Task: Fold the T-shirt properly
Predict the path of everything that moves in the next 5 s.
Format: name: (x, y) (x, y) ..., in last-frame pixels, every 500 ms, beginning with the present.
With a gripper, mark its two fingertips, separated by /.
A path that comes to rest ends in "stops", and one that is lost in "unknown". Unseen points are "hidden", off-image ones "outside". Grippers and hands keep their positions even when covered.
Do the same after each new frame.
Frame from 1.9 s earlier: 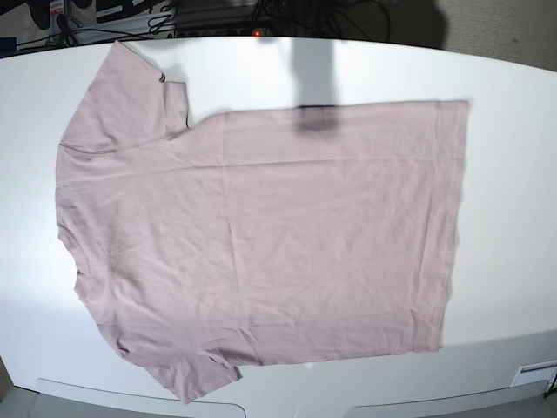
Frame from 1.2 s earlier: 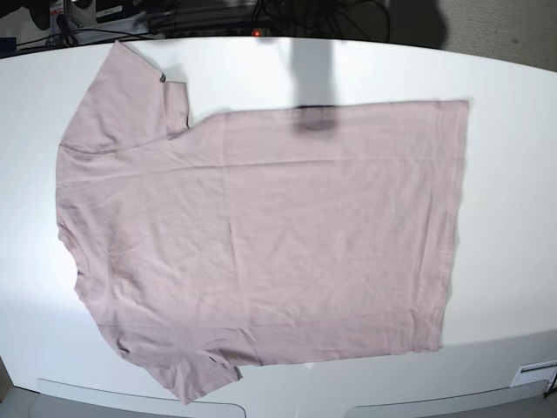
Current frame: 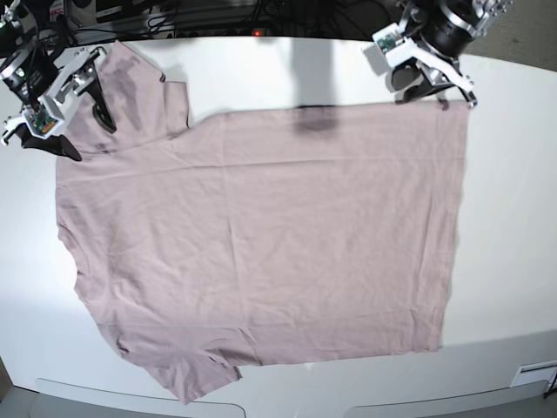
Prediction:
robot's left gripper: (404, 98)/(396, 85) (436, 90)/(428, 71) (449, 104)/(442, 86) (497, 92)/(495, 73) (465, 88)/(462, 66) (464, 115)/(457, 92) (415, 97)/(409, 75) (418, 117)/(412, 98) (436, 111)/(430, 93) (441, 98)/(441, 96) (452, 98)/(451, 96)
robot's right gripper: (115, 119)/(87, 147) (110, 111)/(83, 140) (96, 121)/(73, 155) (96, 118)/(73, 151) (88, 115)/(67, 147) (92, 119)/(72, 154) (92, 120)/(71, 155) (91, 120)/(71, 154) (91, 120)/(71, 154) (91, 120)/(71, 154) (89, 66)/(79, 100)

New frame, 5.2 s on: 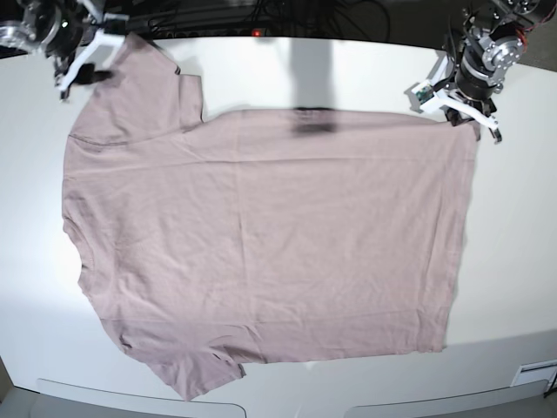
robot's right gripper: (114, 32)/(110, 66) (117, 9)/(116, 41) (122, 16)/(121, 48) (123, 16)/(120, 48) (129, 14)/(126, 46) (133, 15)/(130, 47) (127, 25)/(125, 41) (128, 33)/(128, 35) (128, 31)/(127, 32) (127, 30)/(127, 32) (139, 58)/(138, 60)

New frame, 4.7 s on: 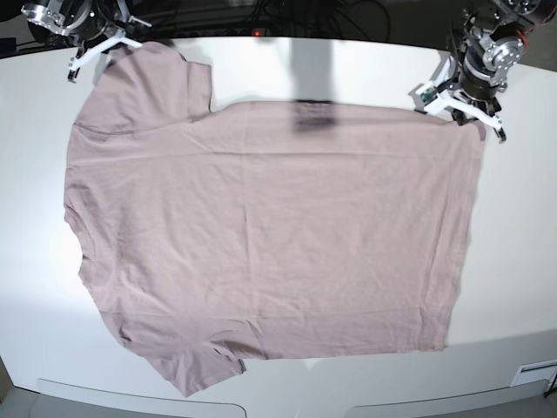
pink T-shirt: (259, 224) (263, 226) (262, 229) (261, 235) (261, 245) (262, 249) (263, 253) (263, 257) stops
robot's left gripper: (458, 98)/(458, 97) (463, 104)/(463, 103) (443, 130)/(442, 129) (448, 177)/(447, 176) (448, 213)/(447, 212) (428, 219)/(427, 218) (453, 226)/(452, 225) (448, 226)/(447, 225) (446, 237)/(445, 236) (443, 232)/(442, 231) (446, 273)/(430, 259)
robot's right gripper: (126, 37)/(125, 38) (129, 90)/(128, 92) (146, 134)/(144, 136) (136, 175)/(135, 176) (114, 210)/(112, 211) (118, 223)/(117, 224) (118, 264)/(116, 264) (116, 258)/(114, 259) (125, 256)/(123, 257) (137, 262)/(136, 263) (139, 298)/(117, 305)

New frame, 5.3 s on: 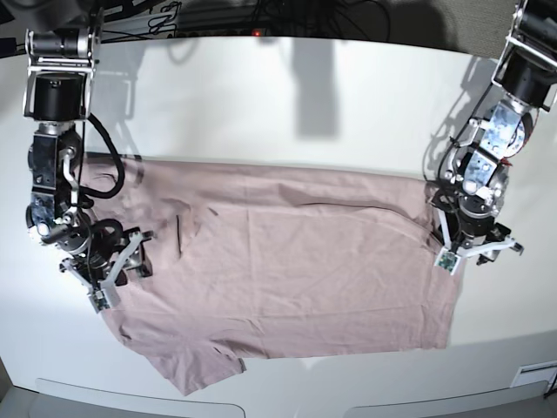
pink T-shirt: (264, 260) (265, 260) (272, 259) (281, 256) (282, 250) (279, 237) (275, 223) (271, 208) (272, 201) (276, 187) (275, 176)
robot's left gripper: (475, 262)/(457, 252) (426, 241)/(405, 232) (448, 222)/(428, 216) (444, 213)/(424, 208) (443, 194)/(423, 187) (451, 156)/(431, 150) (472, 160)/(453, 151) (456, 164)/(437, 157) (455, 140)/(436, 134) (453, 114)/(433, 108) (439, 90)/(419, 84)
robot's right gripper: (150, 277)/(129, 285) (125, 230)/(105, 234) (129, 199)/(109, 204) (162, 187)/(142, 196) (148, 154)/(128, 162) (137, 110)/(116, 119) (125, 107)/(104, 117) (126, 108)/(104, 118) (126, 105)/(105, 115) (122, 88)/(102, 100) (108, 88)/(87, 100)

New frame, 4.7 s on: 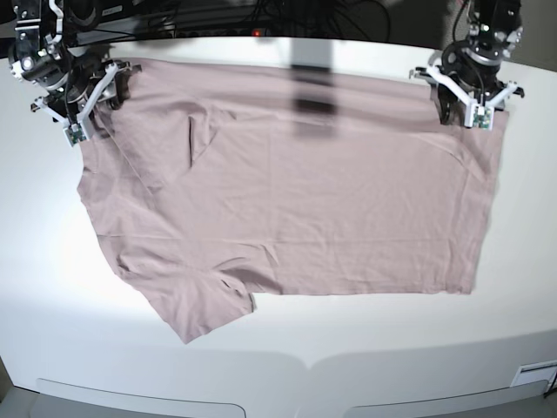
pink T-shirt: (277, 181) (274, 173) (273, 166) (275, 162) (278, 158) stops
robot's left gripper: (446, 103)/(427, 97) (437, 79)/(417, 73) (440, 80)/(420, 73) (450, 73)/(430, 65) (452, 72)/(432, 64) (454, 77)/(433, 70) (457, 99)/(436, 90) (456, 181)/(434, 173) (465, 252)/(446, 246) (486, 254)/(470, 253) (479, 247)/(464, 246)
robot's right gripper: (119, 88)/(98, 100) (107, 85)/(87, 96) (105, 88)/(84, 100) (105, 112)/(83, 123) (106, 120)/(84, 131) (108, 125)/(86, 136) (106, 145)/(83, 156) (117, 191)/(95, 201) (155, 221)/(133, 234) stops

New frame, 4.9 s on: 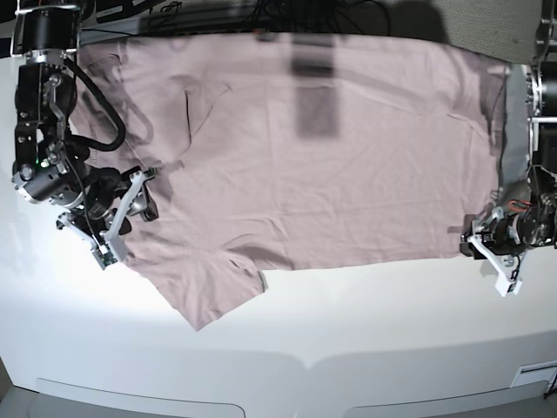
pink T-shirt: (278, 155) (278, 155) (278, 155) (278, 155) (279, 155) (280, 155) (279, 155) (272, 155) (266, 155) stops
robot's left gripper: (477, 248)/(461, 248) (493, 251)/(477, 250) (474, 244)/(460, 244) (467, 245)/(466, 245) (466, 246)/(466, 246) (466, 246)/(466, 246) (466, 245)/(466, 245) (466, 245)/(465, 245) (466, 245)/(465, 245) (464, 245)/(464, 245) (457, 247)/(457, 247)
robot's right gripper: (154, 219)/(131, 232) (154, 219)/(131, 232) (154, 220)/(132, 233) (155, 231)/(132, 243) (159, 271)/(138, 276) (141, 278)/(112, 285) (159, 248)/(131, 259) (121, 244)/(120, 244) (126, 250)/(121, 252) (109, 257)/(81, 264) (102, 230)/(76, 232)

